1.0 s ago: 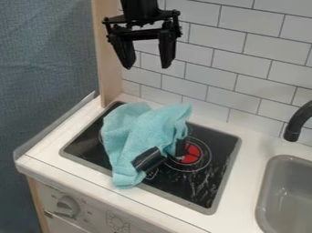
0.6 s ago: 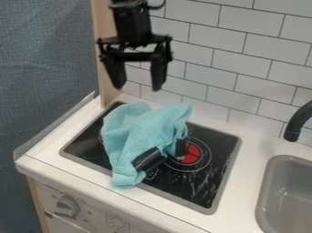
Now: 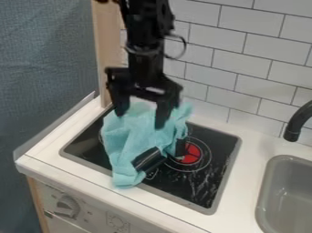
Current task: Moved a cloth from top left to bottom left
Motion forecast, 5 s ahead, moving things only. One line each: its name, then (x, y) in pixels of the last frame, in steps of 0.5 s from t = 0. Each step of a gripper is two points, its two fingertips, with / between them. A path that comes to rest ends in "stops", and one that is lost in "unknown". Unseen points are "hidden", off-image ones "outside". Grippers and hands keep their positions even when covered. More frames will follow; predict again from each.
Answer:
turquoise cloth: (141, 139) (141, 139) (141, 139) (141, 139) (141, 140) (142, 140) (143, 139) (144, 134) (117, 136) (107, 141) (102, 145)
black robot gripper: (119, 116)/(159, 128) (133, 144)/(171, 160) (135, 147)/(169, 167) (137, 152)/(166, 172) (145, 162)/(160, 171) (150, 162)/(155, 167) (161, 142)/(167, 145) (139, 108)/(145, 110) (82, 91)/(88, 92) (61, 106)/(68, 106) (45, 113)/(57, 112)

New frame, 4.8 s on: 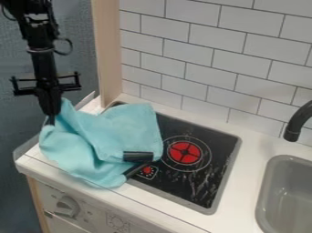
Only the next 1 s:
black robot gripper: (49, 115)/(56, 115) (39, 110)/(60, 108) (29, 105)/(65, 102)

